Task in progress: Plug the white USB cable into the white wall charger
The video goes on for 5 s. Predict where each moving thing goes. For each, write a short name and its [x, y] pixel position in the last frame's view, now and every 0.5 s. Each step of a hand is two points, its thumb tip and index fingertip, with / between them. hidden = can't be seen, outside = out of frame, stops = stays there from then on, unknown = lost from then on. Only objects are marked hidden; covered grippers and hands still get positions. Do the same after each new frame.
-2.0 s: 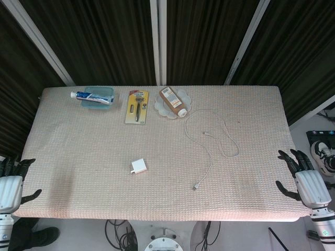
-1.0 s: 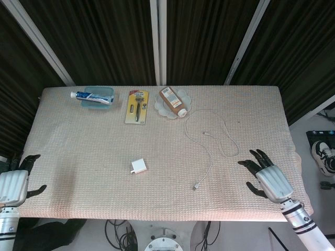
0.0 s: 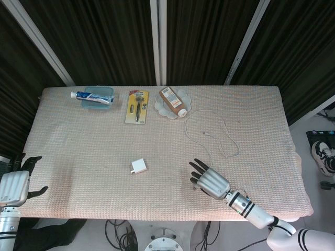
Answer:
white wall charger: [139, 166] [139, 166] [139, 166] [139, 166] [139, 166] [139, 166] [139, 165] [138, 163] [138, 162] [139, 162] [138, 156]
white USB cable: [210, 141] [210, 141] [210, 141] [211, 139] [214, 136] [217, 133] [218, 133] [219, 133] [219, 133] [219, 133] [215, 133]
left robot hand: [48, 187]/[42, 157] [48, 188]/[42, 157] [48, 187]/[42, 157] [60, 182]/[59, 152] [94, 176]/[102, 148] [126, 177]/[136, 153] [133, 176]/[140, 153] [137, 170]/[143, 147] [137, 169]/[142, 153] [138, 168]/[141, 154] [138, 163]/[139, 149]
right robot hand: [200, 189]/[192, 181] [199, 188]/[191, 182] [199, 188]/[192, 182] [203, 180]/[197, 175] [216, 163]/[212, 158] [228, 152]/[226, 148] [231, 154]/[229, 149] [233, 154]/[231, 149] [233, 154]/[231, 150] [233, 154]/[231, 150] [219, 155]/[216, 151]

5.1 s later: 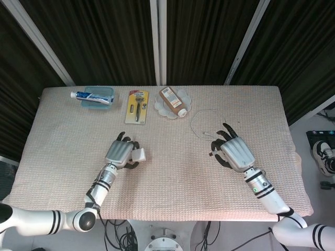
white wall charger: [138, 155] [131, 149] [135, 147] [140, 146] [142, 144] [145, 143] [146, 143] [146, 142] [147, 142] stops
white USB cable: [215, 133] [210, 134] [206, 133] [204, 133] stops
left robot hand: [138, 163]/[138, 148] [131, 156]/[131, 141] [134, 155]/[136, 140] [139, 154]/[141, 139] [141, 152]/[142, 136] [143, 152]/[145, 135] [145, 151]/[146, 135] [145, 151]/[147, 134] [146, 151]/[147, 134] stops
right robot hand: [216, 155]/[213, 151] [187, 149]/[185, 145] [169, 148]/[167, 144] [160, 146]/[159, 142] [159, 145]/[157, 141] [158, 145]/[157, 141] [158, 145]/[156, 141] [157, 144]/[156, 140] [157, 145]/[156, 141] [157, 146]/[155, 139] [159, 151]/[155, 132]

